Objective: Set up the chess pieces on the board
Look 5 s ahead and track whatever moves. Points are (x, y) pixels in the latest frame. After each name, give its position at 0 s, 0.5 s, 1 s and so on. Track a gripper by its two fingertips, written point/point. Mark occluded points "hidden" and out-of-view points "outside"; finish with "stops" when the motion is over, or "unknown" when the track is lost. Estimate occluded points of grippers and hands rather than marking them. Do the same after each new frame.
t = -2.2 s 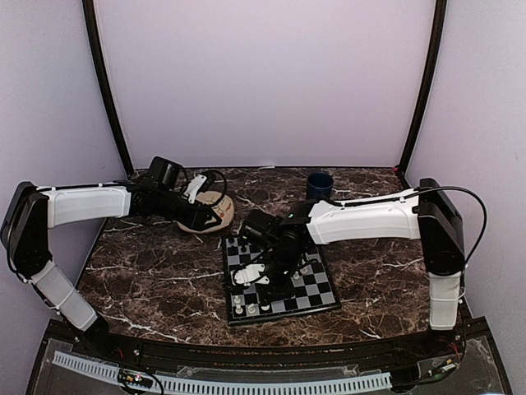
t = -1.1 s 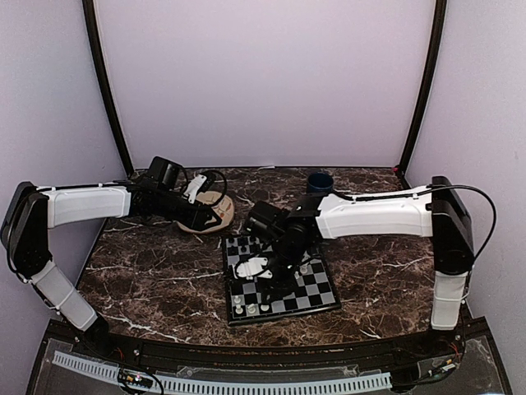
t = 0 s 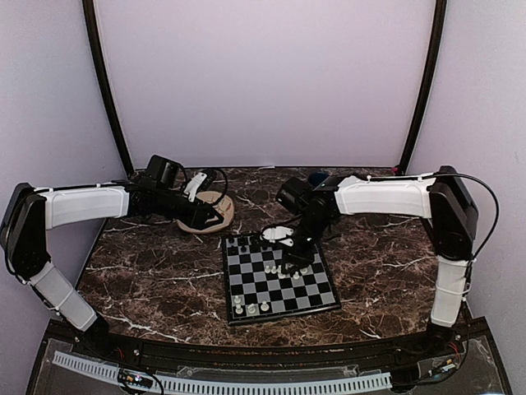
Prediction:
white chess king: (282, 272) (283, 277) (284, 283) (287, 292) (291, 300) stops
robot's right gripper: (284, 273)/(284, 263) (279, 277)/(279, 272) (281, 283)/(281, 280) (289, 299)/(288, 295) (290, 301)/(289, 298) (290, 301)/(289, 297) (291, 305)/(288, 292) (304, 258)/(305, 248) (306, 269)/(307, 260) (304, 269)/(306, 262) (302, 266)/(302, 263)

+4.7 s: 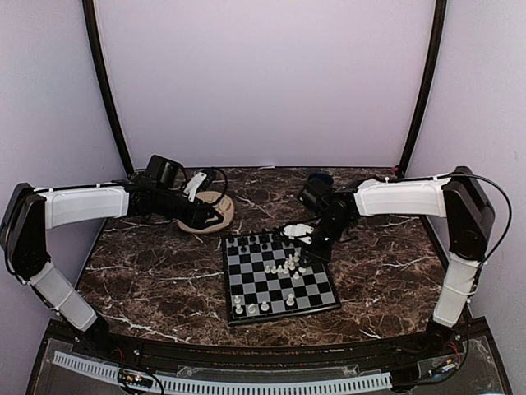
white chess queen: (302, 267) (302, 267) (291, 266) (282, 287) (278, 300) (278, 302) stops
robot's left gripper: (214, 215)/(222, 220) (214, 215)/(222, 220) (214, 215)/(222, 220) (214, 215)/(222, 220) (214, 215)/(222, 220) (214, 215)/(222, 220) (214, 215)/(222, 220) (214, 215)/(222, 220) (215, 216)/(223, 220) (253, 241)/(257, 249) (259, 259)/(265, 269)
robot's right gripper: (302, 266)/(304, 261) (301, 266)/(302, 263) (289, 267)/(290, 264) (280, 291)/(279, 287) (277, 301)/(276, 297) (278, 303)/(277, 300) (278, 305)/(277, 296) (281, 307)/(278, 296) (296, 272)/(296, 261) (338, 238)/(341, 231) (355, 219)/(361, 213)

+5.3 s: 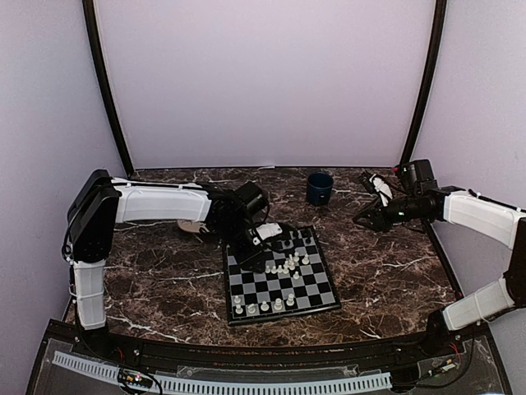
white chess pawn: (267, 269) (267, 269) (267, 268) (257, 267) (246, 280) (248, 292) (250, 297) stops
robot's left gripper: (258, 262)/(263, 272) (263, 260)/(267, 268) (267, 265)/(269, 269) (260, 265)/(261, 267) (245, 278)/(246, 280) (249, 295)/(250, 297) (251, 295)/(252, 297) (250, 292)/(252, 300) (259, 276)/(263, 286) (272, 265)/(277, 273) (264, 286)/(266, 289)

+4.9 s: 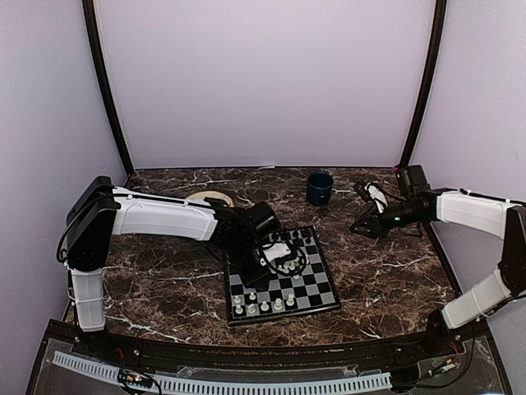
white chess pawn: (274, 269) hidden hidden hidden (274, 269) hidden hidden (266, 279) (263, 288) (262, 294) (263, 294)
robot's left gripper: (264, 285)/(266, 289) (264, 292)/(264, 292) (260, 295)/(260, 295) (268, 283)/(269, 285) (272, 258)/(278, 269) (274, 263)/(278, 270) (273, 267)/(275, 270) (266, 276)/(267, 278) (264, 287)/(265, 289) (265, 291)/(266, 294) (264, 292)/(265, 294)

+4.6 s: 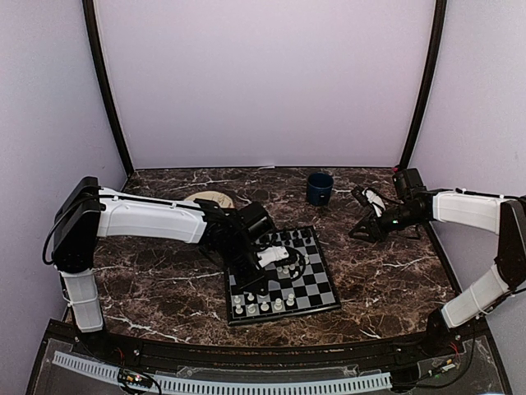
white chess pawn: (279, 269) (279, 269) (279, 269) (279, 269) (279, 269) (279, 269) (279, 269) (279, 269) (276, 274) (273, 285) (274, 292)
robot's left gripper: (265, 291)/(266, 294) (264, 292)/(265, 295) (265, 293)/(266, 296) (264, 291)/(267, 298) (252, 237)/(257, 244) (205, 206)/(214, 210) (197, 190)/(206, 193) stops
robot's right gripper: (350, 234)/(355, 229) (350, 234)/(355, 229) (350, 234)/(355, 229) (350, 234)/(355, 229) (329, 215)/(332, 208) (283, 256)/(284, 246) (280, 270)/(281, 260) (279, 270)/(279, 265) (274, 271)/(274, 269) (271, 290)/(271, 288) (271, 293)/(271, 291)

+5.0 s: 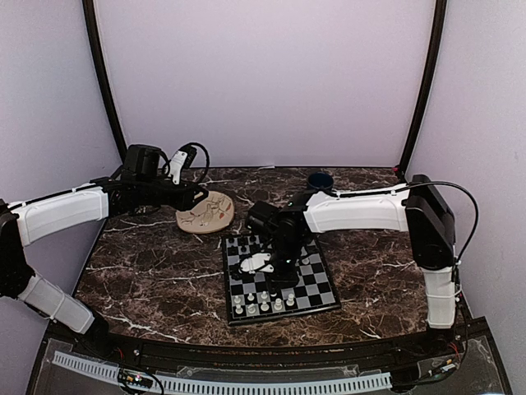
white chess pawn: hidden hidden hidden (285, 270) (285, 270) (285, 270) (285, 270) (283, 275) (283, 284) (285, 290) (287, 291)
robot's right gripper: (272, 293)/(271, 291) (273, 295)/(273, 293) (276, 298)/(275, 291) (282, 286)/(280, 277) (290, 266)/(290, 260) (287, 270)/(288, 263) (286, 272)/(287, 266) (281, 274)/(281, 272) (284, 288)/(283, 287) (285, 291)/(285, 290) (287, 294)/(286, 289)

